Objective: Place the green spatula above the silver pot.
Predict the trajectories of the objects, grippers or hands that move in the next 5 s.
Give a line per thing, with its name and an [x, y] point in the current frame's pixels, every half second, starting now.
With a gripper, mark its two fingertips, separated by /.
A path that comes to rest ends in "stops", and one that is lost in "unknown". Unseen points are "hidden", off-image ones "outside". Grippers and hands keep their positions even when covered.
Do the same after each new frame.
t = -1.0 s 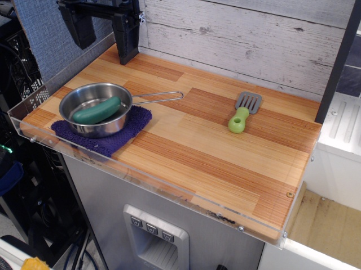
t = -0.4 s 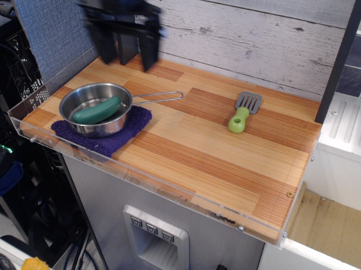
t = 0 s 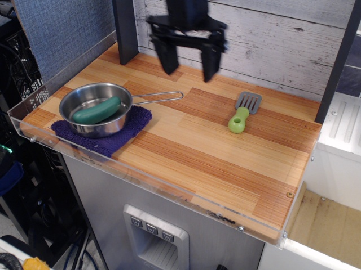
green-handled spatula: [244, 112] [244, 112] [244, 112] [241, 111] [239, 110] [216, 73] [177, 10] [147, 23] [135, 58] [136, 65] [136, 73]
black robot gripper: [170, 74]/[208, 82] [201, 96]/[239, 105] [214, 110]/[252, 118] [219, 115]/[248, 121] [224, 120]/[243, 125] [200, 84]/[219, 89] [157, 20]/[176, 26] [128, 33]/[145, 39] [118, 67]/[135, 74] [118, 75]/[135, 80] [119, 82]/[135, 87]

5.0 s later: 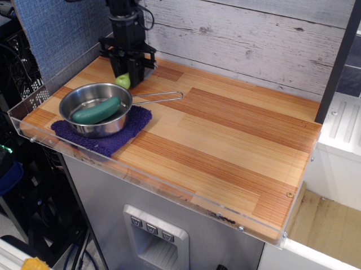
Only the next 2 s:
green-handled spatula: [136, 73] [139, 79] stops
black robot gripper: [119, 82]/[135, 87] [119, 78]/[144, 84] [105, 34]/[139, 40] [100, 17]/[134, 24] [100, 15]/[134, 21]

